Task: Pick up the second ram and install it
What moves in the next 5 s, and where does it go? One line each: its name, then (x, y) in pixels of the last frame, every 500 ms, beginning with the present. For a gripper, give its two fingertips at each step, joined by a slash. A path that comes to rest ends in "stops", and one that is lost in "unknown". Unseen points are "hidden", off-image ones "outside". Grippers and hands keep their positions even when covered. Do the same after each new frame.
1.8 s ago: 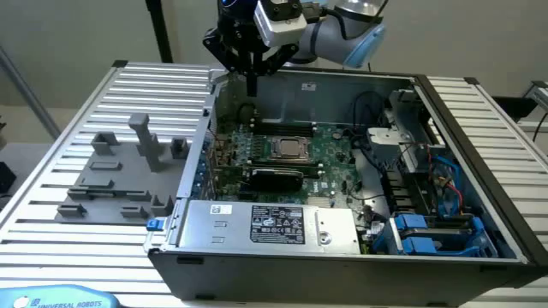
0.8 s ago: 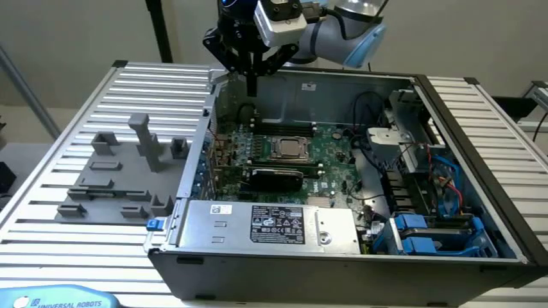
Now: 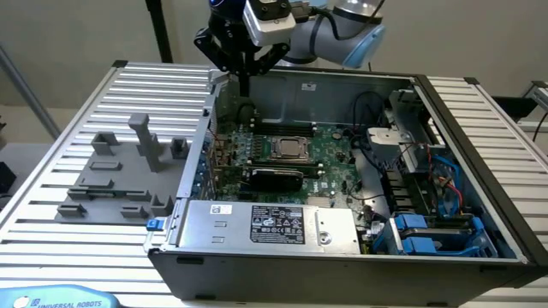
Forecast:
gripper: (247, 93)/(246, 93) (232, 93)/(231, 93) (217, 93)/(217, 93) (202, 93)/(202, 93) (187, 93)/(187, 93) (172, 93)/(172, 93) (157, 94)/(156, 94) (141, 95)/(141, 95) (125, 97)/(125, 97) (109, 100)/(109, 100) (95, 104)/(95, 104)

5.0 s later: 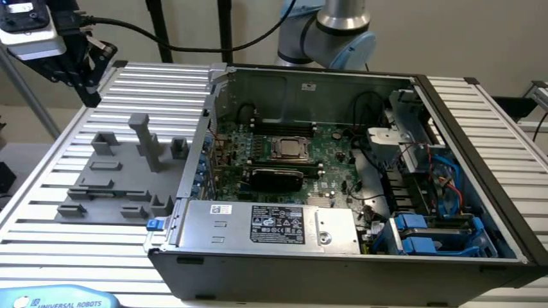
gripper: (95, 104)/(95, 104) (86, 109)/(85, 109) (78, 113)/(78, 113) (71, 114)/(71, 114) (71, 114)/(71, 114) (71, 114)/(71, 114) (71, 114)/(71, 114) (71, 115)/(71, 115) (72, 118)/(72, 118) (73, 120)/(73, 120) (74, 123)/(74, 123)

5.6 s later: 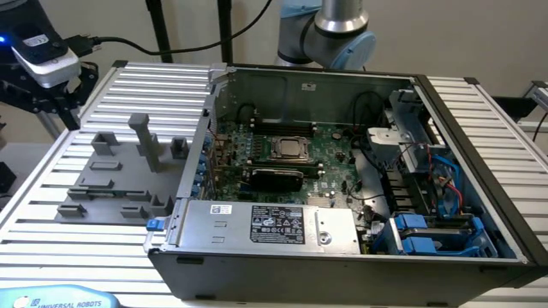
gripper: (75, 126)/(75, 126) (76, 129)/(76, 129) (77, 131)/(77, 131) (78, 134)/(77, 134) (79, 136)/(78, 136) (79, 138)/(79, 138) (80, 141)/(80, 141) (81, 143)/(80, 143) (82, 146)/(81, 146) (82, 148)/(82, 148) (83, 151)/(83, 151)

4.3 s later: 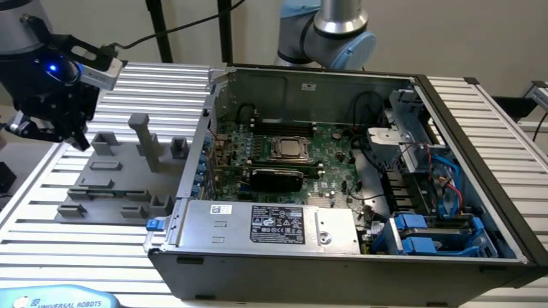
gripper: (82, 147)/(82, 147) (83, 150)/(83, 150) (84, 152)/(83, 152) (84, 154)/(84, 154) (86, 155)/(86, 155) (89, 157)/(89, 157) (92, 160)/(92, 161) (96, 162)/(93, 167) (99, 163)/(93, 175) (101, 166)/(95, 179) (103, 170)/(97, 182)

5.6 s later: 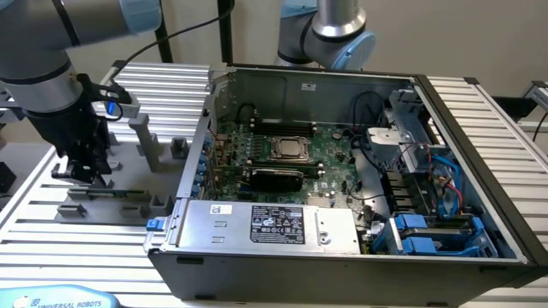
gripper: (105, 174)/(99, 186) (106, 177)/(101, 190) (108, 182)/(103, 194) (110, 183)/(105, 195) (111, 184)/(107, 196) (112, 186)/(108, 199) (111, 187)/(107, 199) (112, 187)/(107, 199) stops

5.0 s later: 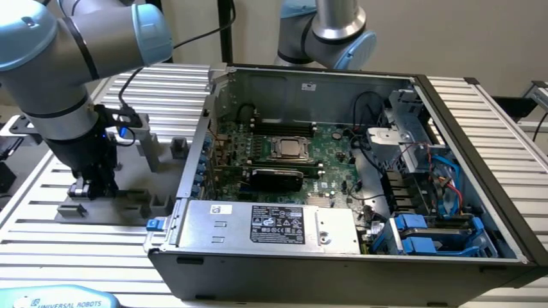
green RAM stick: (108, 193) (108, 193) (108, 193) (108, 193) (108, 193) (108, 193) (108, 193) (108, 192) (106, 188) (103, 182) (101, 179)
gripper: (112, 191)/(110, 196) (112, 191)/(110, 196) (113, 191)/(111, 196) (112, 192)/(111, 195) (112, 193)/(112, 194) (112, 193)/(112, 194) (112, 192)/(112, 194) (112, 192)/(111, 193) (110, 189)/(110, 190) (107, 183)/(106, 185) (102, 176)/(102, 177)

